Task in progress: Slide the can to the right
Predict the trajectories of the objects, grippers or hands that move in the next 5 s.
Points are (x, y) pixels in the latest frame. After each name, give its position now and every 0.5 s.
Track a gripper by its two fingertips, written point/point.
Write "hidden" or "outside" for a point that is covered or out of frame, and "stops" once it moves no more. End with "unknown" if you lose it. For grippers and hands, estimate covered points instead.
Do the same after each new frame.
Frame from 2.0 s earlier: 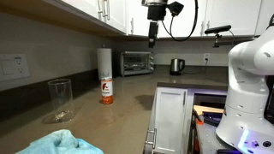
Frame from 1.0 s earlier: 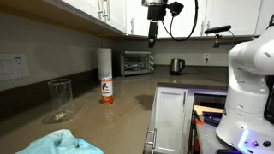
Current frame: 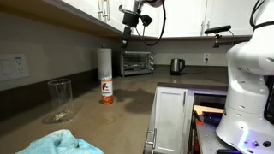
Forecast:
gripper: (125, 48)/(123, 49) (107, 53)/(105, 54) (104, 56)/(101, 59) (103, 56)/(100, 58) (102, 63)/(97, 65) (108, 73)/(100, 77) (113, 74)/(105, 79) (117, 75)/(109, 80) (118, 74)/(111, 79) (115, 73)/(107, 78) (111, 75)/(103, 79)

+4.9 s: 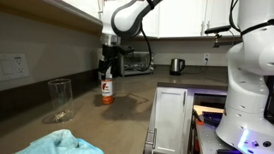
gripper: (112, 75)/(104, 79) (109, 74)/(100, 79) (106, 76)/(97, 79) (106, 78)/(97, 81) (108, 79)/(99, 82) (108, 77)/(100, 81) (110, 77)/(103, 81) (112, 79)/(104, 83) (111, 82)/(106, 84) stops

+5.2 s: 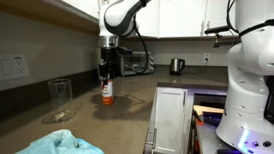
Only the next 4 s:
orange and white can: (107, 92) (111, 92) (115, 92) (123, 89) (128, 87) (132, 86) (135, 85) stops
gripper: (111, 82)/(106, 84) (114, 82)/(108, 85) (119, 82)/(113, 84) (127, 80)/(121, 83) (132, 79)/(127, 81) (136, 78)/(131, 79) (139, 77)/(134, 78) (141, 75)/(134, 78) (139, 73)/(131, 76)

